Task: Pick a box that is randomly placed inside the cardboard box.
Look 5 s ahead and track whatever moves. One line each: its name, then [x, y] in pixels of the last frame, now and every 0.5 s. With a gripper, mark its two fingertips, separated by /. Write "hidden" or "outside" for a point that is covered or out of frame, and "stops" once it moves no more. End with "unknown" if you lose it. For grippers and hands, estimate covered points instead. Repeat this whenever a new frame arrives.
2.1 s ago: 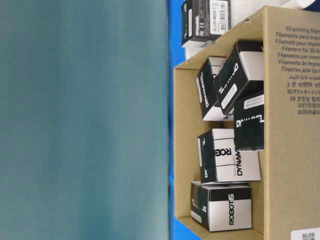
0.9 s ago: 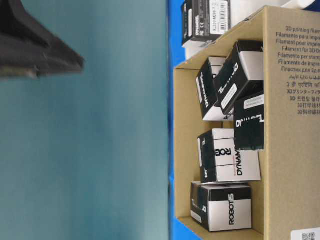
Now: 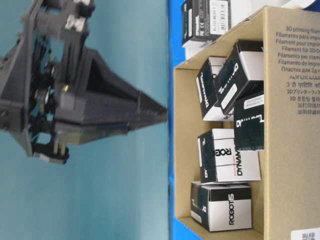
black and white Dynamixel box: [270, 122] [270, 122] [270, 122] [270, 122] [270, 122] [270, 123] [270, 124] [270, 124] [259, 119] [208, 92] [156, 64]
black robot gripper: [167, 116]/[167, 111] [188, 126]/[188, 120] [211, 135]/[209, 131] [235, 139]/[230, 137] [262, 128]/[249, 127] [277, 126]/[253, 126] [285, 126]/[257, 126] [297, 120]/[266, 121] [286, 120]/[261, 119] [223, 93]/[205, 92] [159, 66]/[149, 66]

